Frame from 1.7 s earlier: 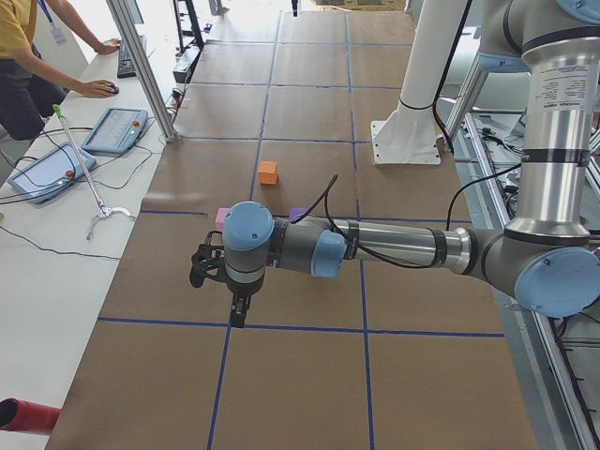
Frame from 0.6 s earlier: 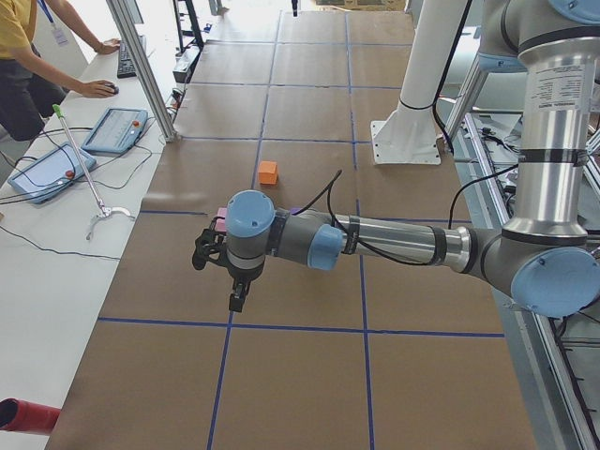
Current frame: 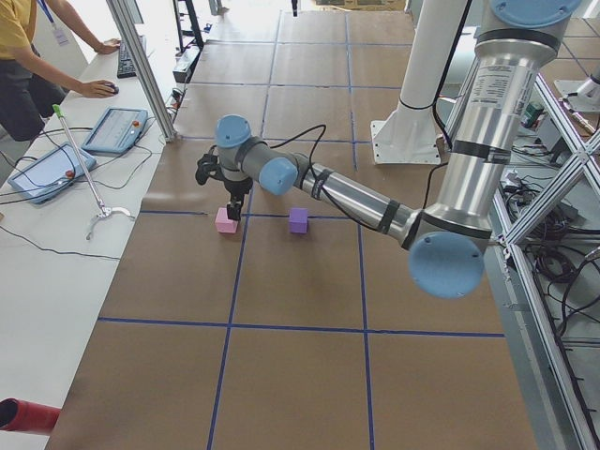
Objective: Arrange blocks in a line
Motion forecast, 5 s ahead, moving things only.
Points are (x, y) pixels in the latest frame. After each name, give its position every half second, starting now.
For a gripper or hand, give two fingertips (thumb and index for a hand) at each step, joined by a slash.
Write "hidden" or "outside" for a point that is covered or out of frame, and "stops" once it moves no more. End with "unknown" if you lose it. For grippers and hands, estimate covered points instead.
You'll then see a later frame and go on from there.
orange block: hidden hidden hidden (268, 172) (268, 172) (268, 172) (268, 172) (266, 179) (262, 191) (258, 203) (256, 212)
left gripper: (232, 219)/(234, 214) (247, 200)/(248, 195) (261, 181)/(261, 176) (268, 172)/(268, 167) (267, 176)/(268, 170) (266, 179)/(267, 173) (266, 179)/(267, 172) (264, 186)/(265, 179) (259, 199)/(260, 191) (255, 212)/(256, 204) (253, 221)/(254, 212)
human hand on the left: (106, 83)/(115, 86) (106, 83)/(115, 86) (106, 83)/(115, 86) (90, 83)/(98, 87) (58, 83)/(63, 88) (27, 83)/(28, 90) (32, 64)/(33, 70) outside outside outside outside
human hand on the right: (116, 49)/(123, 43) (116, 49)/(123, 43) (116, 49)/(123, 43) (114, 48)/(121, 42) (110, 45)/(118, 41) (105, 43)/(114, 40) (80, 45)/(88, 46) (57, 55)/(64, 57) (42, 68)/(49, 70) (27, 82)/(35, 84) (40, 82)/(47, 84)

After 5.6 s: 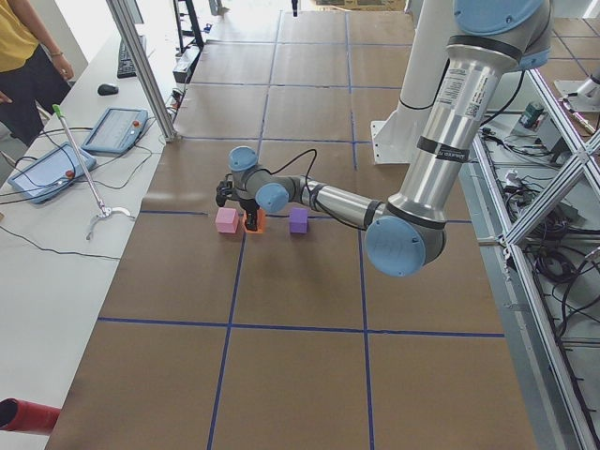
left gripper: (251, 230)/(253, 221) (255, 229)/(256, 220) (256, 230)/(257, 221) (257, 230)/(258, 221) (255, 229)/(256, 219) (249, 221)/(250, 212) (241, 211)/(243, 205) (222, 256)/(225, 250) (206, 303)/(211, 298) (218, 322)/(221, 314) (229, 340)/(232, 331)
human hand on the left: (7, 97)/(12, 101) (30, 86)/(37, 93) (16, 93)/(22, 98) (2, 100)/(6, 104) outside outside outside outside (33, 68)/(39, 75) outside outside
human hand on the right: (64, 78)/(69, 80) (75, 76)/(79, 78) (66, 79)/(73, 80) (51, 82)/(60, 83) (26, 86)/(36, 88) (29, 82)/(37, 84) (38, 76)/(45, 78) (57, 61)/(62, 63) (70, 48)/(75, 51) (53, 56)/(58, 58) (36, 63)/(42, 65)

